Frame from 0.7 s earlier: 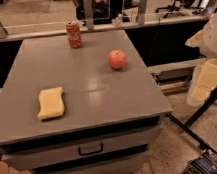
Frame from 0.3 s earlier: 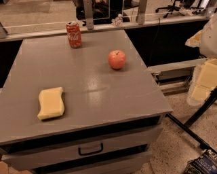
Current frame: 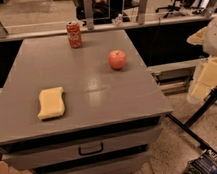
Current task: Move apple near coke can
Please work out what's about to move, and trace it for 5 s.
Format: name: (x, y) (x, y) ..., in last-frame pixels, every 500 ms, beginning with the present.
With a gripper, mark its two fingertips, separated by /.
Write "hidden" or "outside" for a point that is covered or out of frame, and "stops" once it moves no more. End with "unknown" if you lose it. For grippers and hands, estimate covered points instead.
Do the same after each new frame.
red apple: (117, 60) (117, 60) (117, 60) (117, 60) (117, 60) (117, 60) (117, 60) (117, 60) (117, 60) (117, 59) (116, 50)
robot gripper with yellow fingers: (191, 100)/(188, 40) (173, 84)/(178, 34) (162, 77)/(169, 32) (154, 74)/(162, 34) (148, 73)/(157, 36) (140, 74)/(148, 39) (130, 74)/(136, 41) (120, 74)/(127, 43) (115, 73)/(122, 45) (112, 67)/(116, 50) (110, 57)/(115, 42)

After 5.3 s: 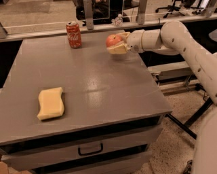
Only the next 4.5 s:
red apple: (115, 43) (106, 38) (101, 37) (97, 37) (94, 38) (92, 39) (91, 39) stops
robot gripper with yellow fingers: (108, 50)/(115, 35) (100, 45)/(107, 31) (94, 42)/(102, 29) (91, 42)/(98, 30) (87, 43)/(96, 31) (86, 47)/(98, 31) (85, 51)/(100, 30) (88, 52)/(107, 28) (99, 49)/(120, 26) (108, 48)/(134, 27)

